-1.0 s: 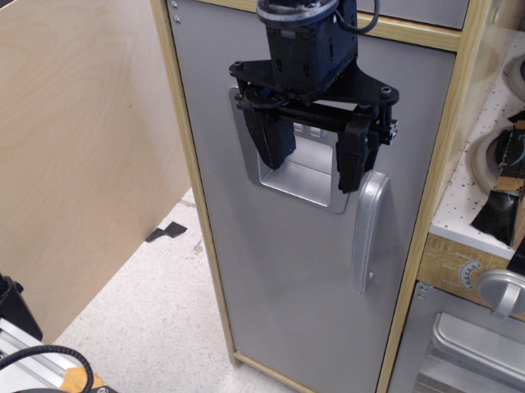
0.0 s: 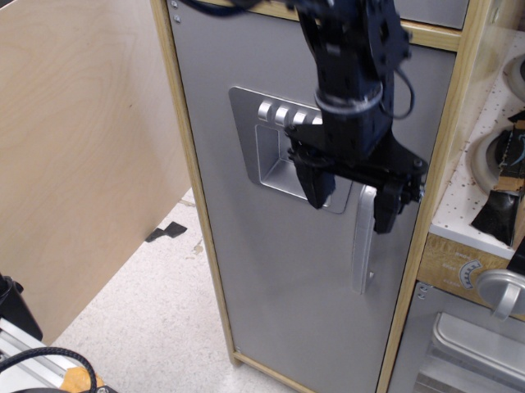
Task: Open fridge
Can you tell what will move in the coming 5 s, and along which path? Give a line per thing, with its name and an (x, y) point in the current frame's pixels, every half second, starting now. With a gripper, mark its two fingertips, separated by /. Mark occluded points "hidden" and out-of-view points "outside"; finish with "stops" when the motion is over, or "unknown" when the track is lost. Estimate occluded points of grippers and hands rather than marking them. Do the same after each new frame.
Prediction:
grey toy fridge door: (307, 199) (307, 199) (307, 199) (305, 201) (300, 209) (300, 209) (300, 209) (300, 209) (300, 209) (287, 221) (259, 236)
black robot gripper: (317, 207)/(381, 233) (337, 204)/(394, 224) (343, 215)/(397, 231) (347, 225)/(376, 233) (344, 246)/(380, 259) (381, 255)/(427, 280) (417, 263)/(473, 300) (437, 245)/(493, 287) (431, 232)/(478, 274) (401, 258)/(452, 303) (374, 273)/(441, 314)

